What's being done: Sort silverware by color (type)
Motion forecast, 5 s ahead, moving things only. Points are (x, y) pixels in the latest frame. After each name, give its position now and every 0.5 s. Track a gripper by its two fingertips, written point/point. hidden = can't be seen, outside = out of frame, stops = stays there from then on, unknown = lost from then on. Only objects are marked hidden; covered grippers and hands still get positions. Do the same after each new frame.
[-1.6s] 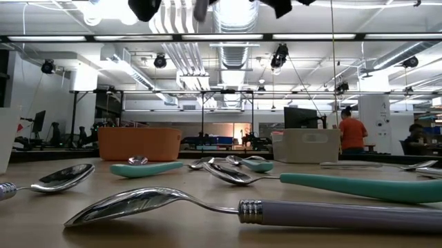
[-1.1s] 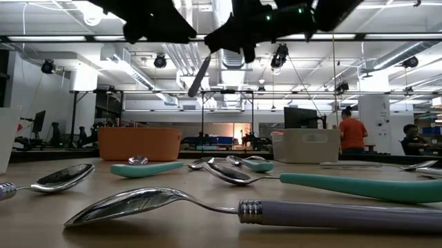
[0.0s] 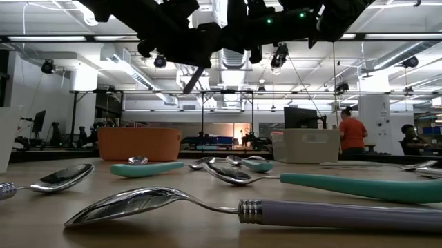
purple-handled spoon: (200, 68) (156, 53) (111, 38) (60, 45) hidden hidden hidden hidden hidden hidden hidden
robot's left gripper: (205, 64)/(207, 64) (201, 53)/(203, 53) (117, 32)/(119, 31) (16, 42)/(19, 41) outside outside outside outside outside outside/(6, 40) (143, 21)/(143, 20)
robot's right gripper: (209, 41)/(209, 41) (211, 36)/(217, 43) (234, 19)/(239, 26) (240, 38)/(244, 43) (241, 40)/(245, 45) (240, 38)/(244, 43) (240, 38)/(244, 44) (240, 39)/(244, 44) (241, 40)/(245, 45) (238, 47)/(243, 53) (223, 58)/(230, 65)

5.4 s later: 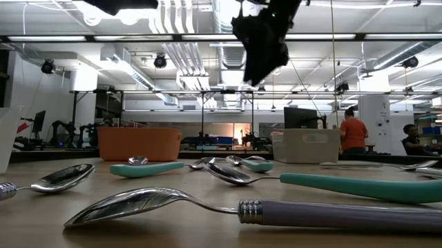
teal-handled spoon: (249, 164) (249, 164) (249, 164) (249, 164) (252, 164) (235, 164) (221, 163) stops
robot's left gripper: (157, 5)/(157, 5) (151, 15)/(151, 15) (148, 19)/(148, 19) (148, 19)/(148, 19) (148, 19)/(148, 19) (149, 15)/(149, 15) (150, 12)/(150, 12) (157, 29)/(157, 29) (165, 36)/(165, 36) (185, 22)/(185, 22) (213, 50)/(213, 50)
robot's right gripper: (248, 84)/(255, 87) (249, 124)/(260, 128) (249, 159)/(262, 161) (233, 159)/(248, 161) (231, 164)/(239, 164) (222, 167)/(223, 167) (223, 127)/(223, 127) (238, 105)/(238, 105) (232, 123)/(232, 123) (228, 138)/(228, 138) (252, 131)/(252, 131)

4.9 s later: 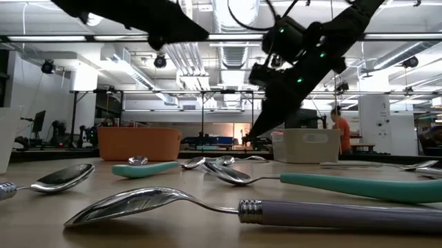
teal-handled spoon: (221, 163) (221, 163) (221, 163) (221, 163) (221, 163) (221, 163) (221, 163) (216, 163) (200, 161) (198, 160) (196, 160)
teal-handled spoon: (157, 167) (157, 167) (157, 167) (157, 167) (157, 167) (157, 167) (157, 167) (154, 167) (147, 167) stops
purple-handled spoon: (137, 163) (137, 163) (137, 163) (137, 163) (137, 163) (137, 163) (137, 163) (137, 163) (134, 164) (127, 165) (126, 165)
robot's left gripper: (209, 39)/(209, 39) (230, 93)/(230, 93) (232, 122)/(232, 122) (231, 139)/(234, 138) (225, 154)/(230, 153) (223, 151)/(229, 151) (221, 156)/(227, 156) (221, 166)/(226, 166) (225, 164)/(225, 164) (225, 154)/(226, 154) (225, 150)/(225, 150)
robot's right gripper: (250, 137)/(250, 137) (258, 125)/(258, 125) (262, 122)/(262, 122) (262, 122)/(262, 122) (264, 124)/(264, 124) stops

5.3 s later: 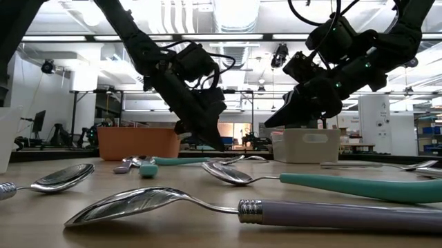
teal-handled spoon: (196, 161) (196, 161) (196, 161) (196, 161) (200, 144) (181, 134) (161, 124) (141, 115) (141, 112) (143, 109) (190, 76)
robot's left gripper: (222, 149)/(222, 149) (208, 150)/(210, 150) (204, 163)/(207, 164) (206, 165)/(206, 165) (216, 142)/(216, 142) (185, 96)/(185, 96) (152, 104)/(151, 104) (146, 118)/(146, 118) (144, 122)/(144, 122) (144, 121)/(144, 122) (203, 72)/(203, 72)
robot's right gripper: (265, 126)/(265, 126) (265, 126)/(265, 126) (265, 126)/(265, 126) (265, 126)/(265, 126) (265, 127)/(265, 127) (265, 128)/(265, 128) (252, 112)/(252, 112) (263, 99)/(263, 99) (269, 103)/(269, 103) (273, 95)/(273, 95) (250, 74)/(251, 74)

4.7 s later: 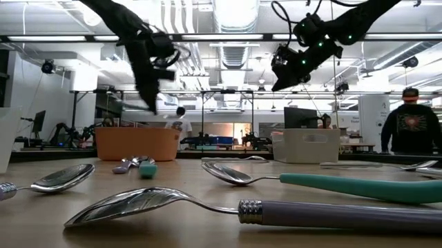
teal-handled spoon: (144, 108) (200, 66) (211, 69) (219, 76) (227, 77) (235, 79) (246, 84) (260, 84) (255, 73) (247, 67) (246, 65)
robot's left gripper: (158, 112)/(158, 112) (211, 55)/(211, 54) (221, 68)/(221, 68) (225, 73)/(226, 73) (234, 73)/(235, 73) (237, 72)/(238, 71) (237, 71)/(241, 70) (238, 74)/(238, 70) (240, 67)/(242, 63) (247, 75)/(248, 70) (248, 79)/(249, 77)
robot's right gripper: (271, 90)/(271, 90) (248, 77)/(249, 77) (238, 64)/(241, 71) (238, 60)/(243, 69) (238, 60)/(242, 68) (240, 64)/(240, 65) (244, 70)/(244, 71) (250, 63)/(250, 63) (244, 55)/(244, 56) (238, 48)/(238, 48) (237, 46)/(237, 46)

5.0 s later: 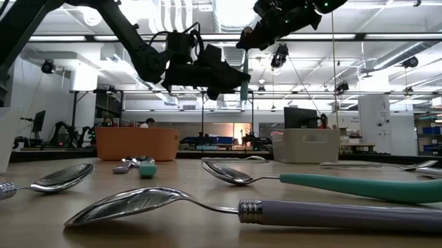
teal-handled spoon: (246, 65) (247, 64) (238, 65) (229, 67) (230, 66) (230, 66) (231, 66) (244, 71) (273, 85) (295, 114) (305, 124)
robot's left gripper: (248, 79)/(249, 77) (248, 76)/(248, 75) (238, 77)/(239, 76) (230, 76)/(231, 75) (231, 77)/(232, 76) (232, 76)/(234, 76) (232, 76)/(234, 75) (228, 75)/(234, 73) (209, 57)/(217, 55) (189, 52)/(196, 51) (179, 44)/(187, 42)
robot's right gripper: (237, 46)/(237, 46) (237, 45)/(236, 46) (240, 41)/(244, 43) (233, 60)/(238, 62) (226, 65)/(232, 67) (223, 65)/(228, 66) (225, 65)/(226, 65) (232, 68)/(232, 68) (265, 87)/(266, 88) (286, 121)/(287, 121) (296, 136)/(297, 136)

